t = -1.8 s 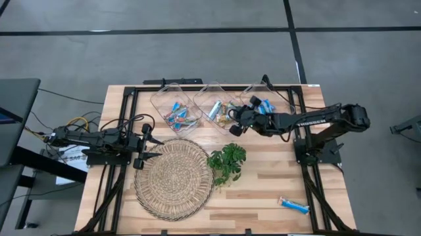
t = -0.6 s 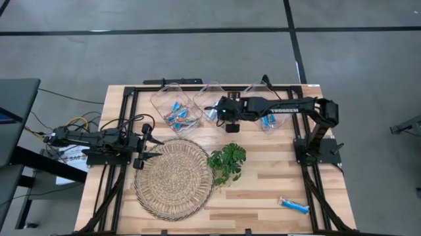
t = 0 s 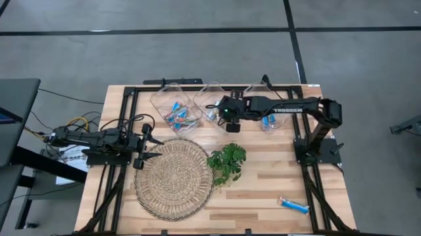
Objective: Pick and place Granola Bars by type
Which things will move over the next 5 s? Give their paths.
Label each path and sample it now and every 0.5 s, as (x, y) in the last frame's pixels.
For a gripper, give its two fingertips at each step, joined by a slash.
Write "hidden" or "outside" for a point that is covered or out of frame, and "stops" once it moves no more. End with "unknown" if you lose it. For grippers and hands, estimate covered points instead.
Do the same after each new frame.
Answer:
blue-wrapped granola bar: (293, 206) (293, 206) (293, 206) (293, 206) (293, 206) (293, 206) (293, 206) (290, 202) (276, 183) (261, 163) (249, 144)
robot's right gripper: (228, 114)/(228, 107) (232, 114)/(236, 108) (232, 143)/(236, 137) (252, 198)/(252, 192) (274, 215)/(275, 210) (286, 212)/(287, 207) (292, 212)/(294, 203) (293, 209)/(295, 201) (281, 200)/(282, 198) (254, 168)/(254, 167) (248, 133)/(249, 132)

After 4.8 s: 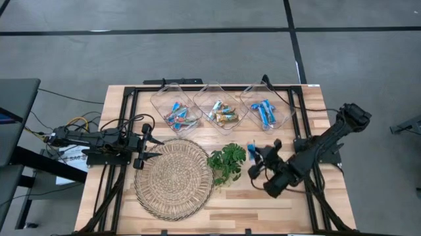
blue-wrapped granola bar: (252, 151) (244, 132) (236, 113) (221, 111) (220, 116) stops
robot's right gripper: (249, 148)/(250, 147) (250, 115)/(252, 114) (242, 106)/(244, 105) (220, 104)/(221, 103) (225, 110)/(225, 108) (224, 112)/(225, 105) (225, 122)/(227, 112) (244, 160)/(243, 150) (264, 168)/(260, 159) (269, 167)/(264, 157) (266, 158)/(263, 147)

